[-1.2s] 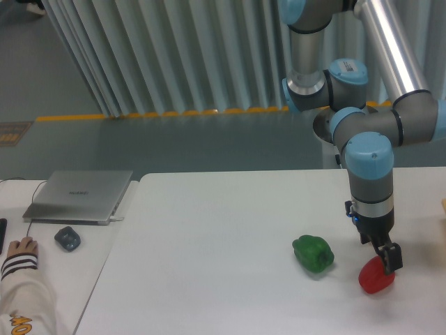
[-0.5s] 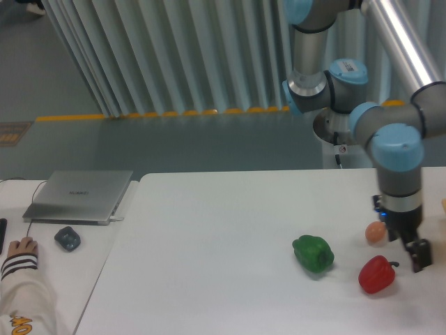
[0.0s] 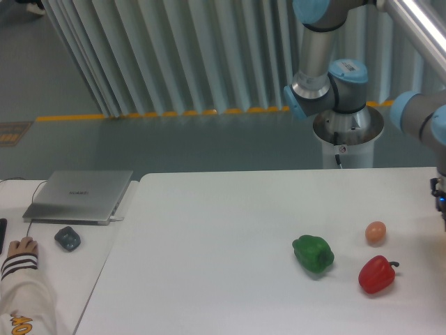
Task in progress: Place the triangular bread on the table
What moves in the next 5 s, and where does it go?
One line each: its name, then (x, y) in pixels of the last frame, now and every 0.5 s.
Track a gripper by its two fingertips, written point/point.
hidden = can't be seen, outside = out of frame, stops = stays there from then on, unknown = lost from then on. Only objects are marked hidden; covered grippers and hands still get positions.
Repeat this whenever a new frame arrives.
triangular bread: hidden hidden hidden hidden hidden hidden hidden hidden (430, 239) (409, 241) (387, 244)
gripper: outside outside outside outside outside outside outside outside (426, 236)/(420, 228) (383, 246)/(378, 238) (380, 244)/(377, 238)

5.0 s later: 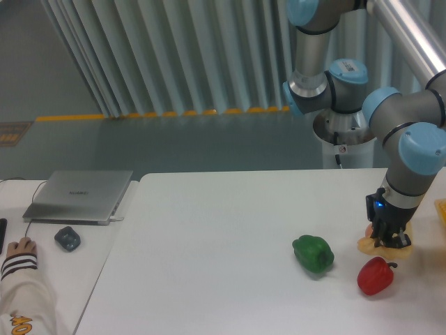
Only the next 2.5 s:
triangular bread: (387, 244) (373, 238) (359, 232) (350, 234) (344, 238) (339, 241)
brown egg: (376, 232) (376, 232) (376, 232) (374, 227) (372, 220) (370, 214)
gripper: (380, 244)/(377, 238) (362, 233)/(359, 226) (346, 230)/(342, 223) (352, 243)/(338, 211) (350, 248)/(335, 216) (359, 249)/(345, 218)

